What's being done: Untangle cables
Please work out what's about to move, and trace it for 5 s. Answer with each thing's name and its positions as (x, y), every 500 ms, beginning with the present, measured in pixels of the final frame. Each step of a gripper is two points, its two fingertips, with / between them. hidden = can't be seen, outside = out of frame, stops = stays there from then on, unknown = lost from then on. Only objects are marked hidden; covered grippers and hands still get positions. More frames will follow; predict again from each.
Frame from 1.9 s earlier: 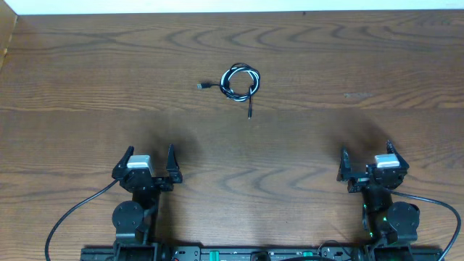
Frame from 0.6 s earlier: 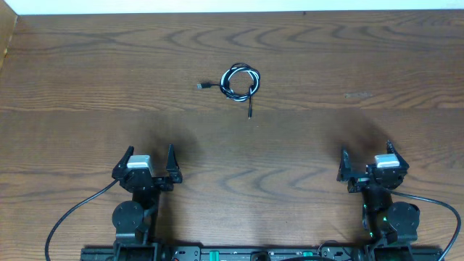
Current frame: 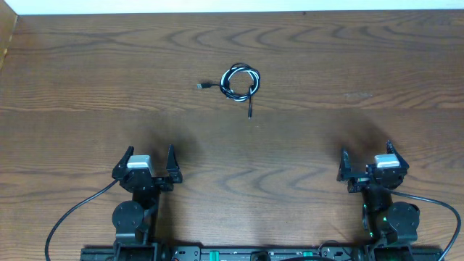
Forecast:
robot's left gripper: (134, 147)/(172, 147) (134, 147)/(172, 147) (134, 147)/(172, 147) (135, 147)/(172, 147) (142, 148)/(178, 150) (151, 125)/(187, 131) (171, 98)/(205, 106) (194, 69)/(226, 76) (233, 65)/(257, 79) (243, 82)/(262, 94) (249, 86)/(256, 89)
robot's right gripper: (343, 147)/(385, 144) (343, 147)/(385, 144) (343, 147)/(385, 144) (340, 148)/(381, 143) (333, 153)/(372, 144) (333, 152)/(374, 140) (322, 133)/(359, 117) (317, 111)/(350, 99) (317, 116)/(349, 105) (320, 118)/(345, 110) (321, 119)/(344, 112)

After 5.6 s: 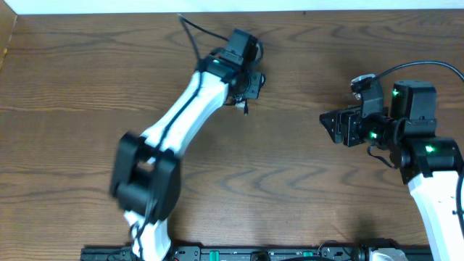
black cable: (247, 90) (288, 116) (304, 118) (304, 117) (304, 117) (304, 117) (304, 117) (310, 119) (309, 122) (301, 114) (291, 108)
white cable: (246, 90) (288, 114) (304, 119) (305, 118) (305, 118) (305, 118) (305, 118) (310, 120) (309, 122) (301, 114) (292, 109)
robot's left gripper: (250, 86)/(252, 86) (261, 91)/(263, 91) (261, 99)/(265, 99) (280, 99)/(288, 99) (284, 106)/(291, 106) (278, 106)/(285, 106) (281, 109)/(287, 109) (288, 116)/(292, 116) (288, 115)/(290, 115) (302, 95)/(303, 95) (292, 96)/(293, 96)
robot's right gripper: (321, 117)/(343, 112) (303, 111)/(320, 112) (318, 113)/(337, 118) (329, 117)/(348, 123) (330, 117)/(351, 124) (330, 117)/(351, 124) (330, 118)/(351, 125) (330, 119)/(351, 126) (330, 120)/(351, 128) (324, 114)/(342, 120) (316, 116)/(330, 122)

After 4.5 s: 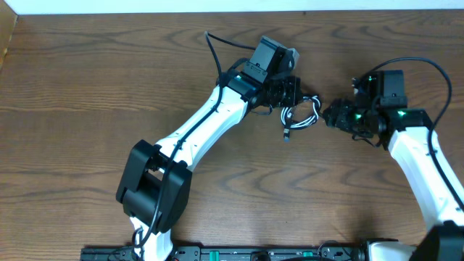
black cable: (300, 113) (291, 108) (290, 103) (291, 103) (292, 104) (292, 104) (288, 100) (288, 105) (288, 109) (286, 109) (283, 111)
white cable: (300, 113) (291, 108) (289, 104) (289, 105) (289, 105) (289, 105) hidden hidden (289, 110) (287, 112) (285, 111)
robot's left gripper: (302, 96)/(303, 96) (290, 97)/(291, 97) (272, 99)/(275, 99) (272, 95)/(278, 96) (297, 115)/(303, 119) (293, 112)/(300, 117) (293, 114)/(300, 118) (290, 118)/(291, 118) (293, 104)/(293, 104) stops
robot's right gripper: (323, 113)/(340, 120) (316, 116)/(330, 122) (315, 116)/(330, 121) (316, 117)/(332, 123) (336, 117)/(353, 125) (337, 120)/(354, 128) (337, 120)/(354, 129) (330, 115)/(346, 122) (301, 101)/(310, 103) (294, 102)/(301, 104) (299, 102)/(299, 103)

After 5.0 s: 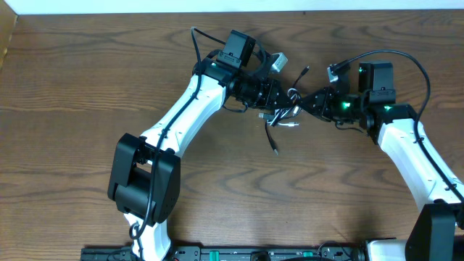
black cable: (283, 111) (291, 124) (299, 131) (295, 140) (302, 145) (302, 145) (302, 145) (297, 146) (297, 143) (300, 137) (286, 131)
white cable: (285, 111) (291, 119) (302, 127) (296, 136) (301, 139) (301, 139) (302, 139) (294, 139) (293, 137) (295, 133) (285, 130)
robot's left gripper: (291, 103)/(292, 103) (292, 104)/(293, 104) (291, 108)/(292, 109) (281, 109)/(294, 111) (276, 111)/(291, 115) (278, 122)/(292, 126) (278, 124)/(292, 129) (281, 126)/(283, 126) (286, 113)/(288, 113) (285, 116)/(286, 117) (287, 108)/(288, 109)
robot's right gripper: (299, 102)/(299, 103) (322, 121)/(322, 121) (339, 134)/(339, 134) (323, 129)/(323, 129) (316, 125)/(333, 129) (320, 122)/(338, 127) (319, 122)/(338, 128) (319, 121)/(338, 127) (304, 104)/(317, 107) (298, 106)/(309, 108) (293, 112)/(304, 113)

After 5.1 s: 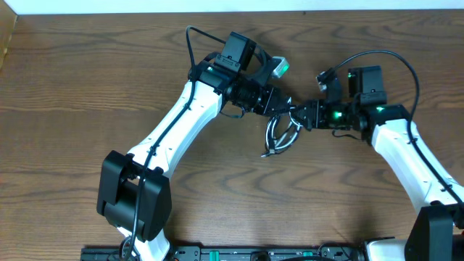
black cable: (282, 130) (282, 108) (282, 108) (283, 109) (279, 108) (271, 106) (270, 102) (274, 100) (273, 104) (273, 110) (248, 75)
white cable: (283, 129) (282, 108) (281, 108) (281, 109) (278, 109) (269, 111) (264, 112) (268, 111) (268, 117) (268, 128) (245, 96)
robot's left gripper: (289, 108)/(290, 108) (289, 91)/(289, 91) (280, 83)/(280, 84) (285, 88)/(286, 88) (285, 89)/(286, 89) (285, 88)/(286, 88) (280, 71)/(280, 71) (281, 73)/(281, 73) (291, 83)/(292, 83) (291, 81)/(292, 81) (252, 52)/(253, 52)
robot's right gripper: (291, 114)/(302, 114) (292, 111)/(303, 112) (303, 91)/(311, 93) (289, 93)/(297, 99) (289, 83)/(297, 91) (281, 98)/(289, 107) (280, 112)/(289, 119) (310, 130)/(323, 139) (295, 95)/(307, 100) (275, 99)/(287, 108) (305, 116)/(320, 125)

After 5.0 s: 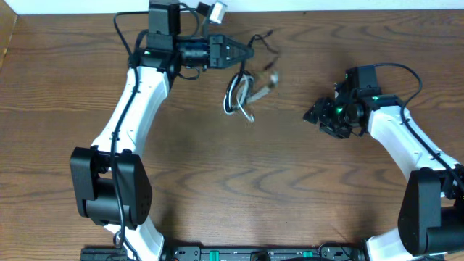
black cable: (248, 75) (265, 103) (256, 97) (257, 98) (258, 99) (254, 102) (243, 108) (232, 116) (226, 125) stops
white cable: (245, 96) (261, 124) (253, 109) (252, 109) (252, 112) (251, 118) (245, 127) (237, 132) (229, 140) stops
robot's left gripper: (252, 52)/(253, 52) (275, 64)/(275, 64) (270, 57)/(271, 56) (269, 59)/(269, 59) (273, 62)/(274, 62) (256, 67)/(257, 66) (224, 79)/(242, 74) (209, 84)/(233, 87) (191, 82)/(218, 86) (192, 144)/(212, 140) (198, 150)/(208, 147)
robot's right gripper: (305, 116)/(320, 125) (281, 102)/(294, 104) (267, 115)/(276, 109) (257, 124)/(265, 112) (253, 122)/(258, 115) (253, 122)/(254, 121) (253, 125)/(254, 124) (264, 115)/(273, 115) (282, 111)/(295, 113) (283, 115)/(296, 118) (283, 117)/(298, 120)

